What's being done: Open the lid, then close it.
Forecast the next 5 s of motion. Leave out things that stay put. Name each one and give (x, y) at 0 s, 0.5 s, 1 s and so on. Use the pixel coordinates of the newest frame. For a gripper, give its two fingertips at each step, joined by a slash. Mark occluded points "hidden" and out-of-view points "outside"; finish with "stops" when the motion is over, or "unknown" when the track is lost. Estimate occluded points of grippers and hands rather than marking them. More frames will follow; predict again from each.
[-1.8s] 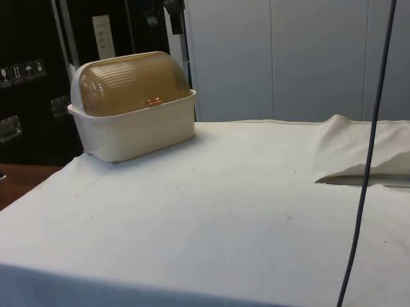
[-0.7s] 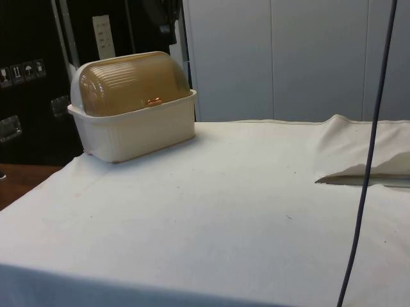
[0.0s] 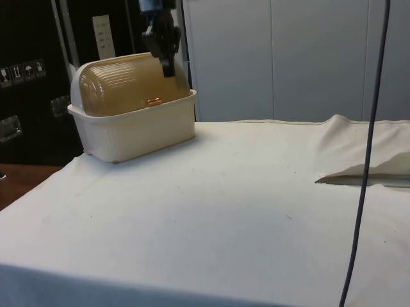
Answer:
black robot gripper: (169, 76)/(169, 74) (170, 98)/(170, 96) (168, 115)/(169, 113) (163, 119)/(165, 117) (160, 116)/(162, 115) (158, 116)/(160, 115) (153, 120)/(155, 119) (155, 117)/(157, 116) (158, 113)/(161, 112) (158, 110)/(161, 110) (157, 108)/(159, 108)

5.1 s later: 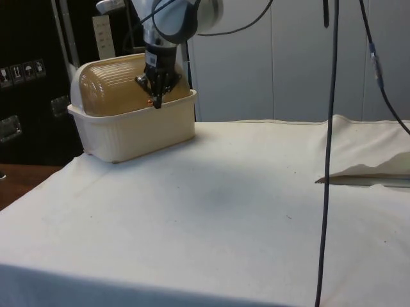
translucent amber box lid: (133, 83) (133, 83) (133, 83) (132, 82) (131, 81) (128, 78) (129, 74) (128, 72) stops
black robot gripper: (156, 108)/(159, 107) (159, 107)/(162, 106) (162, 106)/(164, 105) (162, 105)/(165, 104) (160, 101)/(162, 101) (153, 93)/(156, 93) (147, 82)/(149, 82) (141, 72)/(144, 72) (138, 70)/(140, 70) (135, 63)/(137, 63) (132, 56)/(134, 56)

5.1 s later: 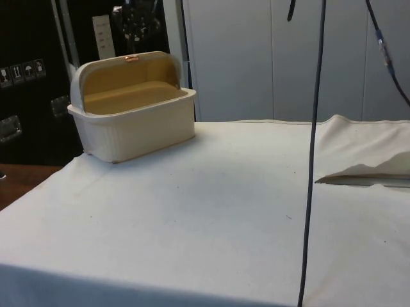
translucent amber box lid: (126, 70) (125, 70) (125, 70) (124, 70) (124, 70) (125, 70) (126, 70) (127, 72) (128, 75) (132, 82) (133, 83)
black robot gripper: (131, 54)/(134, 54) (131, 54)/(134, 54) (130, 54)/(133, 54) (126, 56)/(128, 56) (125, 58)/(128, 58) (128, 59)/(130, 59) (132, 60)/(135, 60) (139, 67)/(141, 67) (144, 74)/(147, 74) (153, 80)/(156, 80) (165, 74)/(168, 74)

